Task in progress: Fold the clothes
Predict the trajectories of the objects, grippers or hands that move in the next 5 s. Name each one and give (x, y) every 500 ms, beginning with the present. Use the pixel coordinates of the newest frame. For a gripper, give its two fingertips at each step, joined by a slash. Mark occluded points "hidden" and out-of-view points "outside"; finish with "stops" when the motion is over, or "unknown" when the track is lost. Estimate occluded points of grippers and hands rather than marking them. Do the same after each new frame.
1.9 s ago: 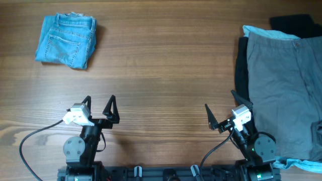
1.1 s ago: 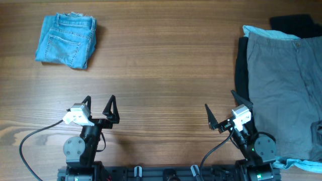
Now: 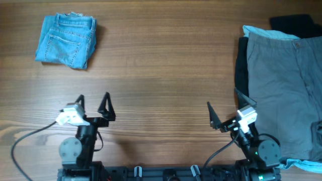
gray shorts: (289, 97) (289, 97) (289, 97) (291, 97) (293, 97) (286, 88) (223, 73) (166, 87) (166, 87) (159, 77) (147, 60)
robot's left gripper: (83, 95)/(106, 93) (78, 55)/(103, 45) (80, 51)/(105, 39) (80, 54)/(105, 42) (80, 54)/(105, 42) (79, 55)/(104, 43) (17, 53)/(46, 33) (53, 45)/(82, 32) (108, 46)/(128, 40) (125, 41)/(125, 41) (89, 2)/outside
robot's right gripper: (209, 102)/(235, 89) (218, 85)/(246, 80) (224, 34)/(250, 39) (247, 48)/(262, 53) (252, 55)/(253, 55) (279, 39)/(280, 39) (132, 60)/(140, 55) (187, 36)/(207, 36) (222, 38)/(243, 44) (219, 47)/(239, 54) (213, 54)/(229, 58)

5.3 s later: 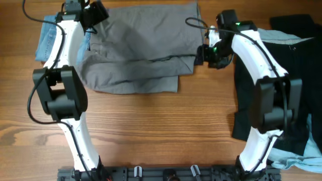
gray shorts: (139, 49) (139, 50) (145, 57) (164, 61) (164, 61) (164, 61) (156, 64) (143, 82) (139, 89) (134, 97) (137, 97)
robot's left gripper: (91, 18)/(106, 10) (79, 23)/(99, 15) (76, 39)/(100, 32) (83, 71)/(107, 62) (104, 118)/(117, 110) (119, 121)/(120, 120) (91, 105)/(91, 104) (67, 101)/(67, 101) (67, 98)/(68, 97) (67, 106)/(76, 97) (93, 67)/(107, 60)
robot's right gripper: (194, 64)/(208, 66) (171, 90)/(183, 90) (203, 97)/(203, 97) (240, 94)/(240, 94) (239, 87)/(239, 87) (239, 86)/(239, 86) (240, 67)/(240, 67) (247, 46)/(247, 46) (186, 88)/(194, 89) (178, 81)/(179, 81) (218, 23)/(219, 25)

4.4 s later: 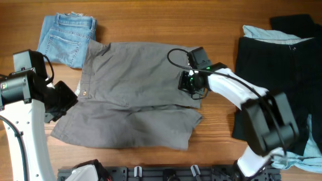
gray shorts: (134, 98) (136, 97) (138, 97) (141, 96) (143, 94) (143, 93) (149, 80) (153, 67) (151, 63) (148, 60) (146, 58)
robot's left gripper: (65, 111)/(74, 102) (84, 73)/(100, 64) (126, 66)/(130, 66) (163, 81)/(163, 81) (156, 30)/(157, 30) (153, 62)/(159, 62) (172, 75)/(172, 75) (148, 26)/(153, 26) (148, 44)/(152, 44) (145, 50)/(147, 50) (129, 49)/(137, 48)
robot's right gripper: (182, 88)/(182, 88) (213, 31)/(213, 31) (221, 34)/(227, 36) (232, 43)/(239, 44) (229, 56)/(236, 59) (210, 82)/(220, 85) (210, 81)/(220, 84) (213, 78)/(227, 83) (214, 83)/(227, 87) (213, 83)/(226, 87) (200, 74)/(210, 77)

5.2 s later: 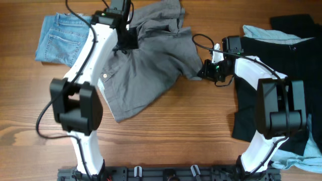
gray shorts: (146, 58) (158, 63) (166, 61) (158, 56) (154, 53) (153, 53) (154, 55) (172, 68) (172, 71) (160, 64) (153, 70)
robot's left gripper: (122, 46)/(135, 44) (119, 75)/(135, 73) (139, 96)/(139, 96) (108, 46)/(111, 45) (91, 80)/(103, 76) (101, 100)/(113, 94) (113, 101)/(113, 101) (88, 94)/(88, 94) (75, 102)/(75, 102) (72, 54)/(72, 54) (33, 49)/(33, 49)
robot's right gripper: (199, 75)/(201, 76) (251, 55)/(251, 55) (248, 55)/(248, 55) (206, 60)/(207, 60) (211, 60)/(212, 61) (212, 61)/(213, 61) (216, 62)/(217, 62) (251, 46)/(251, 47) (257, 42)/(258, 42) (248, 5)/(249, 5) (283, 37)/(284, 37)

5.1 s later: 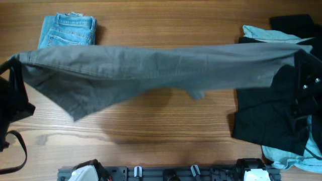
gray shorts: (151, 72) (144, 72) (150, 57) (155, 68) (160, 82) (158, 78) (156, 75) (156, 72) (156, 67) (154, 67) (153, 66)
robot's left gripper: (17, 57)/(17, 57) outside (77, 16)/(77, 15) (97, 78)/(98, 77) (100, 90)/(106, 87) (107, 67)/(107, 67) (91, 22)/(93, 21) (116, 77)/(120, 76) (117, 82)/(118, 82) (105, 65)/(105, 65) (103, 67)/(103, 67)
robot's right gripper: (296, 50)/(297, 50) outside (237, 27)/(237, 27) (232, 61)/(234, 61) (225, 68)/(244, 73) (215, 62)/(232, 66) (211, 84)/(228, 90) (211, 59)/(212, 59) (212, 82)/(228, 89) (216, 89)/(230, 95) (224, 86)/(224, 86)

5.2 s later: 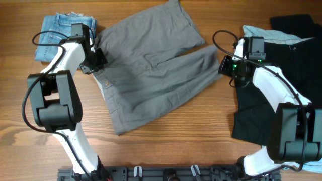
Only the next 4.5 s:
robot's left gripper: (101, 68)/(102, 68) (95, 84)/(100, 81) (105, 98)/(109, 96) (116, 105)/(116, 105) (110, 96)/(110, 96) (109, 96)/(109, 96) stops
robot's right gripper: (221, 67)/(221, 67) (216, 66)/(230, 70) (216, 62)/(219, 63) (221, 71)/(229, 75) (218, 83)/(225, 86) (217, 74)/(222, 77) (208, 73)/(213, 74) (205, 59)/(205, 59) (199, 51)/(199, 51) (197, 68)/(210, 70)

